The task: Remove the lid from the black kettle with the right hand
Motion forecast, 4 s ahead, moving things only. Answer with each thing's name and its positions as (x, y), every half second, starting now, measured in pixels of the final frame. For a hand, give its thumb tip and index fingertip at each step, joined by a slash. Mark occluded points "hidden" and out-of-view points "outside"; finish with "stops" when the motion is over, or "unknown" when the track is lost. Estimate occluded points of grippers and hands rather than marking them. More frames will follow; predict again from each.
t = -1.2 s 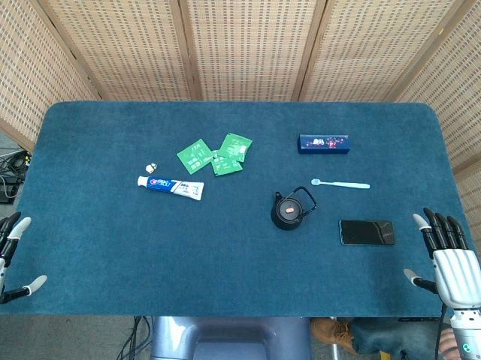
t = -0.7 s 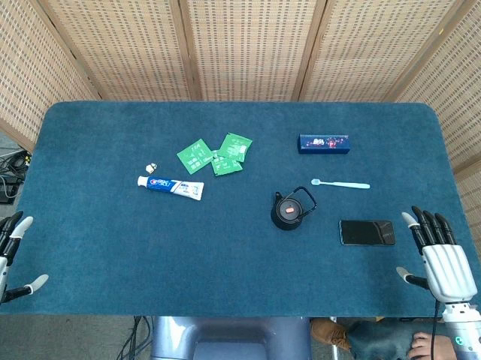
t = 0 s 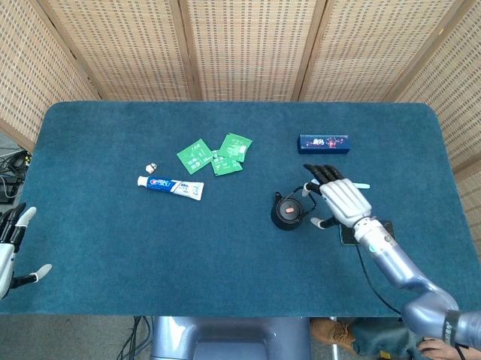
black kettle lid: (289, 210) (289, 210) (289, 210) (289, 210) (289, 210) (283, 210) (269, 221) (259, 232) (259, 232)
right robot hand: (313, 220)/(304, 193) (286, 212)/(281, 199) (285, 212)/(282, 202) (289, 214)/(287, 205) (289, 214)/(288, 207) (284, 213)/(282, 207) (270, 224)/(266, 218) (263, 241)/(248, 218) (284, 234)/(264, 197)

